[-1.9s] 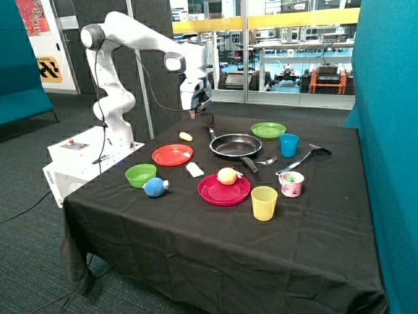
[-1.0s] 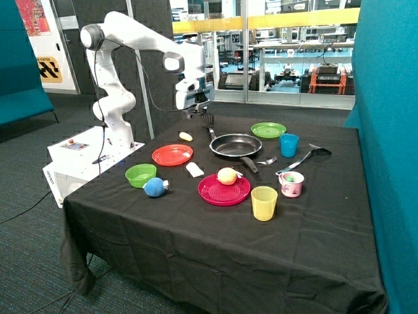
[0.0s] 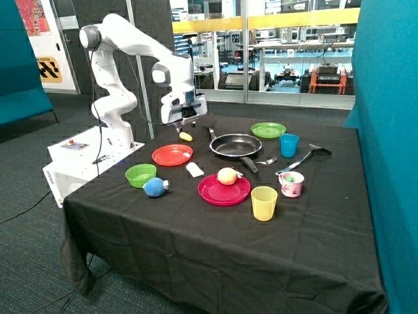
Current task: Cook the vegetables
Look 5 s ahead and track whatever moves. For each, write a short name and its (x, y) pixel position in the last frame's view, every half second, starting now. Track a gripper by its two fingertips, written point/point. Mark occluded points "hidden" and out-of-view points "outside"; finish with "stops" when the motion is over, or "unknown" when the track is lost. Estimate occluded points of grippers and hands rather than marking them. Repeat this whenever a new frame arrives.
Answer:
gripper: (181, 132)/(193, 129) (176, 144)/(189, 139) (175, 154)/(190, 149) (177, 162)/(192, 156) (179, 167)/(194, 161) (186, 169)/(200, 163) (190, 171)/(203, 164) (189, 172)/(201, 166) (189, 172)/(201, 166) (191, 169)/(198, 166) (189, 169)/(196, 166)

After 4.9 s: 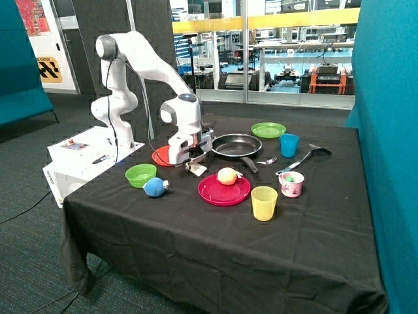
white toy vegetable: (197, 168) (196, 168) (200, 159) (206, 148) (214, 134) (224, 128) (233, 129) (238, 134) (237, 141) (236, 145) (236, 146)
gripper: (189, 169)/(196, 166) (189, 170)/(195, 166) (192, 164)/(197, 161) (199, 149)/(203, 146) (206, 137)/(209, 134) (219, 129)/(221, 127) (230, 132)/(231, 129) (233, 138)/(235, 135) (232, 143)/(234, 140) (229, 145)/(233, 139) (223, 141)/(227, 135)

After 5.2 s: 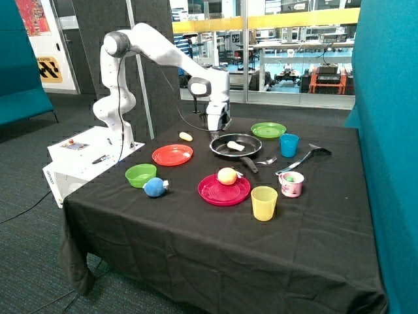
gripper: (218, 138)/(223, 132) (208, 128)/(214, 124) (196, 123)/(202, 118) (180, 125)/(185, 120) (175, 124)/(178, 120) (173, 126)/(176, 121) (176, 128)/(179, 124) (179, 132)/(184, 128) (179, 135)/(186, 131) (181, 138)/(188, 133) (182, 139)/(189, 135)

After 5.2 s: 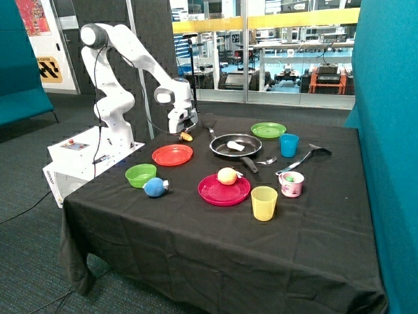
yellow toy corn: (185, 136) (185, 136) (185, 137) (184, 137) (185, 133) (187, 126) (195, 121) (205, 124) (212, 132) (221, 139) (230, 147)
gripper: (183, 140)/(190, 135) (184, 140)/(189, 137) (183, 141)/(188, 139) (184, 141)/(187, 139) (184, 137)/(187, 135) (185, 130)/(188, 128) (195, 124)/(197, 122) (205, 126)/(207, 124) (211, 137)/(213, 134) (222, 146)/(224, 143) (229, 150)/(231, 147)

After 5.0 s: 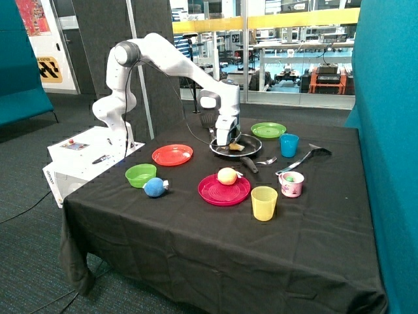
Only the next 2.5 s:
gripper: (229, 150)/(231, 147) (231, 151)/(233, 148) (230, 151)/(232, 148) (226, 151)/(231, 146) (223, 148)/(228, 141) (218, 141)/(222, 136)

